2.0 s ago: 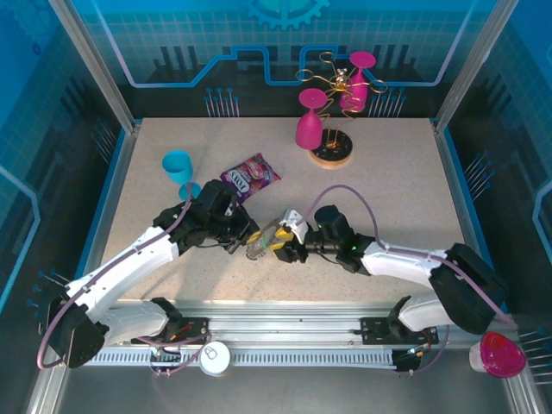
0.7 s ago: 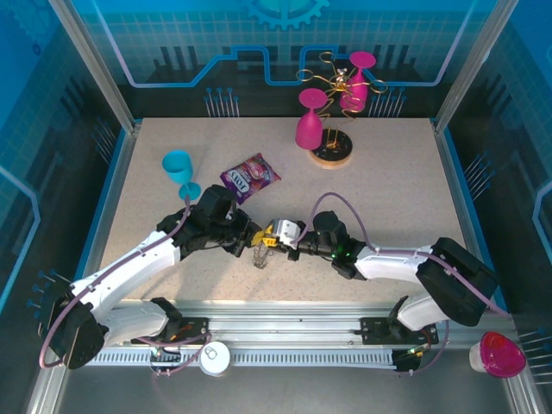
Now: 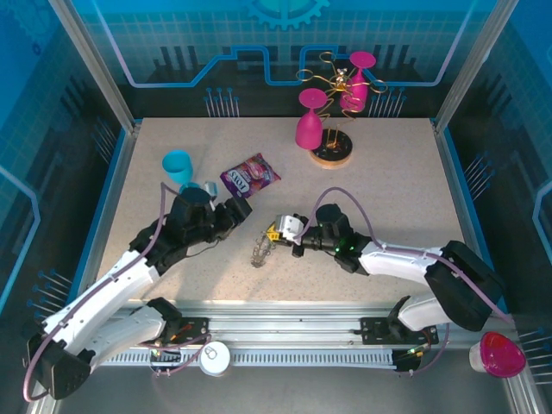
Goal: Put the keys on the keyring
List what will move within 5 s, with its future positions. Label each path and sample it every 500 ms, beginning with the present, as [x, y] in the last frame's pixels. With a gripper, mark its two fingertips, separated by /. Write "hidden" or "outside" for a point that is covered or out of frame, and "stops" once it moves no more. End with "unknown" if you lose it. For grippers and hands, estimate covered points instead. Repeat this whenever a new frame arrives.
large metal keyring with small rings: [266, 245] [268, 248] [269, 251] [269, 253] [267, 251] [269, 249] [267, 251] [268, 249] [268, 245] [265, 239] [257, 229]
key with green tag: hidden hidden hidden hidden [268, 243] [270, 243] [269, 243] [271, 241] [269, 238] [265, 233] [259, 223]
robot's left gripper: [239, 220]/[251, 208] [248, 223]/[255, 236] [263, 237]/[265, 245] [266, 239]/[267, 244] [267, 241]/[267, 241] [267, 238]/[267, 239] [268, 240]/[268, 240] [268, 239]/[268, 239] [266, 239]/[266, 239] [262, 226]/[262, 226] [254, 218]/[254, 218]
robot's right gripper: [269, 233]/[269, 233] [273, 236]/[273, 235] [273, 241]/[273, 240] [273, 242]/[273, 241] [279, 238]/[280, 229] [277, 247]/[279, 238] [274, 249]/[275, 240] [273, 242]/[274, 241] [276, 242]/[277, 241] [282, 236]/[287, 223] [286, 229]/[293, 224]

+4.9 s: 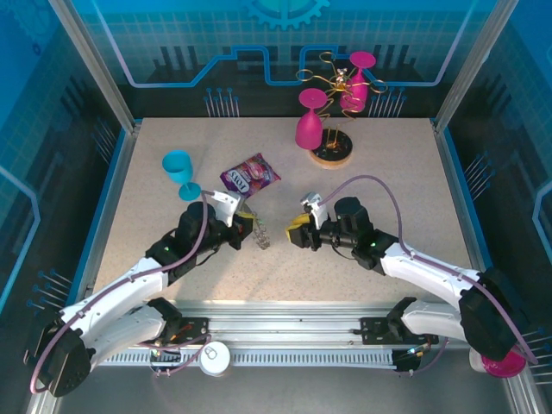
robot's right gripper: [287, 230]/[293, 223] [278, 224]/[284, 224] [264, 224]/[269, 229] [262, 225]/[263, 227] [262, 228]/[265, 233] [266, 226]/[269, 230] [279, 227]/[285, 216] [276, 234]/[278, 221] [271, 235]/[272, 224] [267, 230]/[268, 222] [266, 230]/[267, 225]

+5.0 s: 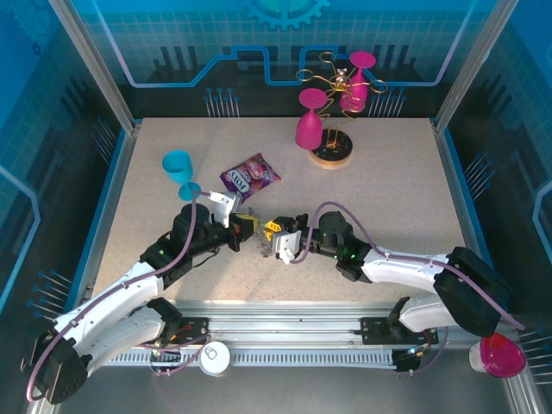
large metal keyring with small rings: [259, 232] [260, 233] [273, 232] [274, 241] [275, 249] [274, 252] [273, 258] [272, 249] [269, 252] [270, 253] [273, 259]
key with green tag: [262, 226] [263, 227] [279, 223] [273, 233] [270, 241] [273, 242] [275, 246] [273, 242] [271, 242] [271, 244] [274, 250]
robot's left gripper: [257, 220]/[257, 220] [256, 221]/[258, 221] [227, 206]/[245, 211] [249, 226]/[251, 228] [255, 231]/[262, 242] [255, 224]/[263, 234] [248, 219]/[255, 226] [262, 234]/[265, 240] [267, 238]/[268, 242] [267, 243]/[267, 243] [269, 251]/[269, 251]
robot's right gripper: [266, 230]/[267, 225] [265, 229]/[265, 228] [276, 217]/[276, 217] [275, 238]/[275, 237] [273, 239]/[273, 238] [273, 240]/[273, 240] [274, 242]/[274, 241] [270, 236]/[270, 236] [270, 240]/[270, 240] [271, 243]/[270, 243] [274, 250]/[274, 250]

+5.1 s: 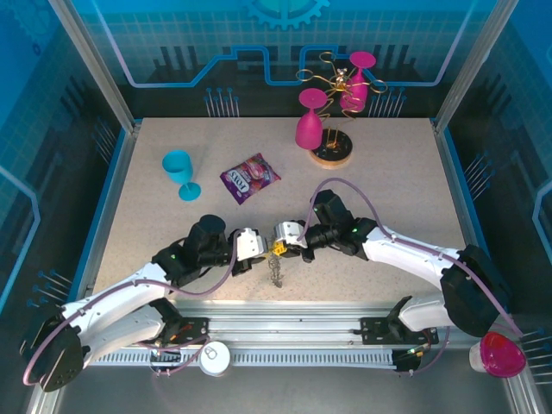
robot's right gripper: [274, 251]/[274, 250] [274, 253]/[274, 253] [274, 256]/[274, 251] [289, 255]/[289, 245] [281, 255]/[281, 248] [278, 251]/[278, 249] [280, 250]/[280, 249] [276, 248]/[276, 248] [276, 249]/[276, 249] [275, 252]/[275, 251] [279, 254]/[279, 245]

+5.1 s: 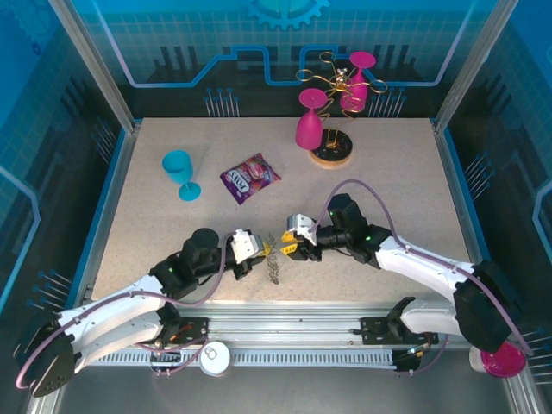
robot's left gripper: [269, 249]/[269, 249] [268, 252]/[268, 252] [268, 251]/[268, 252] [268, 255]/[268, 255] [266, 256]/[266, 257] [261, 248]/[265, 261] [266, 245]/[270, 257] [270, 250]/[272, 256] [272, 252]/[272, 252] [269, 241]/[269, 241] [271, 247]/[271, 247]
robot's right gripper: [282, 250]/[282, 242] [282, 251]/[282, 244] [278, 257]/[277, 249] [274, 257]/[274, 253] [273, 257]/[273, 256] [277, 251]/[277, 250] [276, 253]/[276, 252] [277, 253]/[277, 252] [275, 253]/[275, 253] [281, 250]/[282, 239] [278, 249]/[278, 240]

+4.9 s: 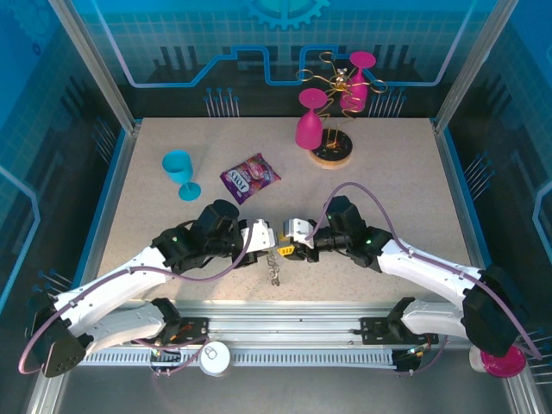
robot's right gripper: [279, 250]/[279, 240] [275, 248]/[275, 244] [275, 249]/[275, 248] [275, 250]/[275, 250] [275, 252]/[274, 252] [275, 252]/[275, 252] [281, 248]/[281, 241] [277, 249]/[277, 245] [276, 253]/[276, 252] stops

